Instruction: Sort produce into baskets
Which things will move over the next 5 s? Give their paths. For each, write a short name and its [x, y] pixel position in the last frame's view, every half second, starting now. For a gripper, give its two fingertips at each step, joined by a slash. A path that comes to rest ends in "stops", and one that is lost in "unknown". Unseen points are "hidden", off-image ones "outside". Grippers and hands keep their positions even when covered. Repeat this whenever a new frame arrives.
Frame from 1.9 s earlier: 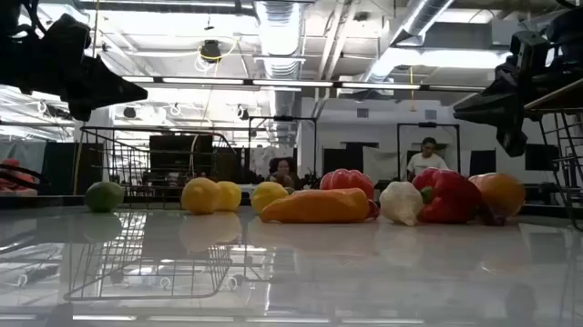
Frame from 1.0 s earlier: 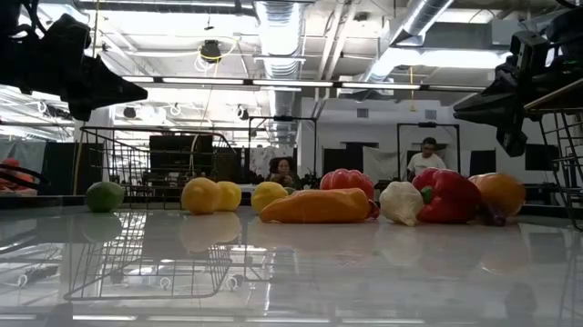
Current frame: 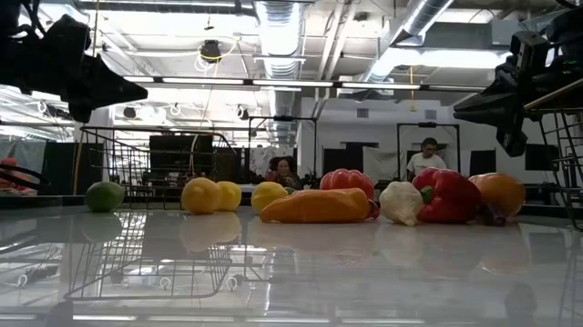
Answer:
yellow lemon: [225, 196] [258, 196] hidden hidden hidden hidden hidden hidden hidden hidden hidden
wire basket: [159, 167] [181, 166] stops
robot's left gripper: [148, 95]/[148, 95] [149, 83]/[149, 83] [147, 53]/[147, 53] outside outside outside [261, 5]/[262, 4] [292, 44]/[299, 24] [316, 79]/[329, 59] [300, 81]/[314, 66] [307, 79]/[323, 62]
robot's right gripper: [454, 112]/[454, 121] [454, 112]/[454, 121] [451, 104]/[451, 113] [450, 32]/[446, 42] [412, 15]/[410, 25] outside outside/[362, 4] [372, 2]/[370, 15] outside/[394, 15] outside/[408, 13] outside/[413, 5]

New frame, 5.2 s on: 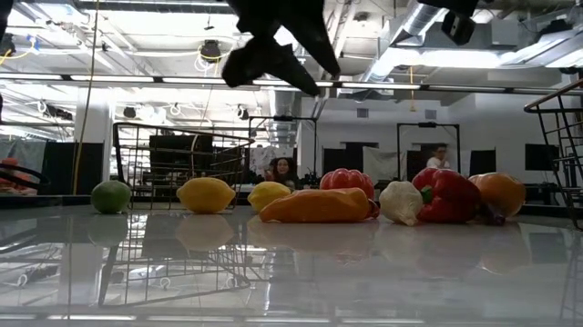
long orange pepper: [317, 206] [317, 206] [317, 206] [317, 206] [322, 199] [321, 134] [272, 105] [197, 125] [150, 144] [146, 162] [142, 180]
robot's left gripper: [322, 93]/[339, 76] [356, 107]/[376, 93] [325, 135]/[349, 130] [311, 187]/[331, 193] [301, 215]/[312, 218] [318, 153]/[328, 149] [274, 80]/[281, 76] [181, 101]/[189, 99] [136, 128]/[159, 124] [211, 104]/[226, 90] [232, 158]/[236, 160]
robot's right gripper: outside/[417, 2] outside/[424, 1] outside outside outside outside outside/[422, 3] outside/[410, 10] outside/[390, 15] [395, 2]/[393, 17] outside/[402, 2]

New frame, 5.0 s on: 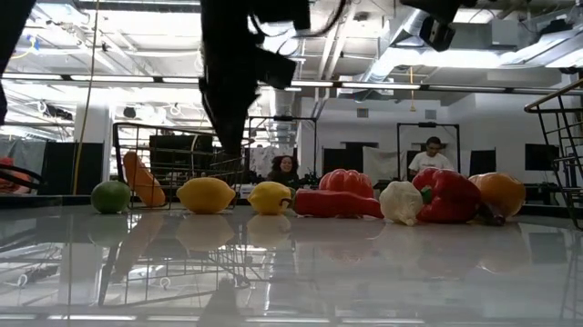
large golden lemon: [206, 195] [202, 195] [198, 194] [188, 195] [183, 195] [186, 195] [187, 195] [187, 195] [190, 190] [197, 181] [230, 120]
robot's left gripper: [231, 156]/[236, 158] [242, 160]/[237, 166] [213, 187]/[202, 196] [205, 188]/[193, 198] [199, 182]/[169, 186] [197, 166]/[165, 168] [203, 159]/[217, 162] [194, 169]/[198, 188] [188, 190]/[180, 211] [190, 192]/[185, 204] [243, 104]/[253, 104]

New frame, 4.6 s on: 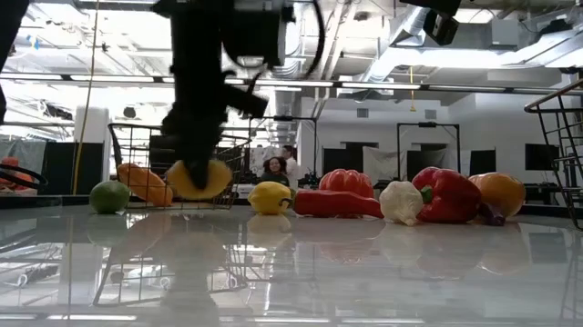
large golden lemon: [199, 179] [241, 98] [291, 42] [345, 3] [349, 0] hidden hidden hidden hidden hidden hidden
robot's left gripper: [206, 179]/[204, 189] [231, 95]/[243, 94] [317, 35]/[326, 9] [351, 17]/outside outside outside outside outside outside outside [353, 16]/outside
robot's right gripper: outside/[399, 1] outside/[398, 2] [387, 9]/[383, 35] outside/[372, 14] outside outside outside outside outside outside outside

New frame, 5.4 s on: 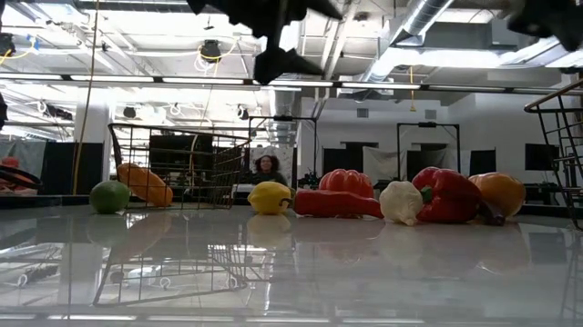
long red chili pepper: [334, 203] [334, 203] [334, 203] [334, 203] [334, 203] [334, 203] [340, 203] [342, 202] [290, 161] [225, 111] [185, 135]
robot's left gripper: [324, 72]/[341, 21] [271, 113]/[286, 82] [179, 132]/[178, 116] [249, 127]/[264, 116] [304, 147]/[316, 147] [330, 171]/[339, 173] [317, 199]/[323, 204] [317, 205]/[322, 207] [301, 119]/[307, 116] [204, 82]/[209, 86] [155, 101]/[162, 110]
robot's right gripper: outside/[581, 54] outside/[557, 60] [486, 11]/[459, 51] [468, 49]/[454, 80] [463, 48]/[450, 78] [462, 42]/[449, 73] [459, 41]/[448, 71] [455, 40]/[446, 70] [453, 41]/[444, 71] [445, 30]/[437, 63] [439, 21]/[432, 57]

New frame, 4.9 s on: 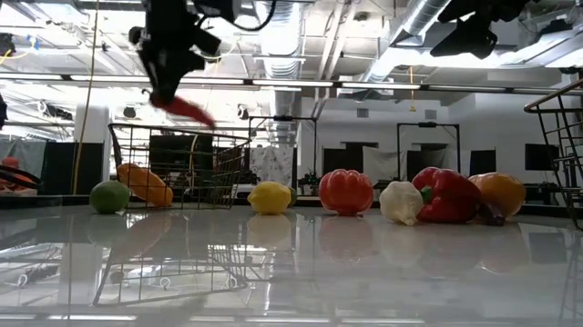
yellow lemon: hidden hidden hidden hidden hidden hidden [266, 196] [266, 196] hidden [316, 136] [438, 45]
long red chili pepper: [180, 108] [194, 191] stops
robot's left gripper: [161, 98]/[167, 105] [168, 86]/[179, 90] [185, 82]/[192, 71] [206, 81]/[215, 70] [208, 86]/[220, 74] [217, 77]/[228, 60] [233, 58]/[244, 38] [234, 55]/[245, 35] [233, 51]/[244, 29] [220, 38]/[232, 21] [223, 40]/[233, 22]
robot's right gripper: [439, 21]/[432, 57] [411, 37]/[411, 69] [323, 58]/[340, 90] [307, 109]/[324, 128] [281, 132]/[287, 147] [257, 161]/[267, 167] [267, 179]/[277, 184] [260, 188]/[268, 193] [274, 194]/[280, 197] [301, 124]/[305, 134] [436, 49]/[435, 77]

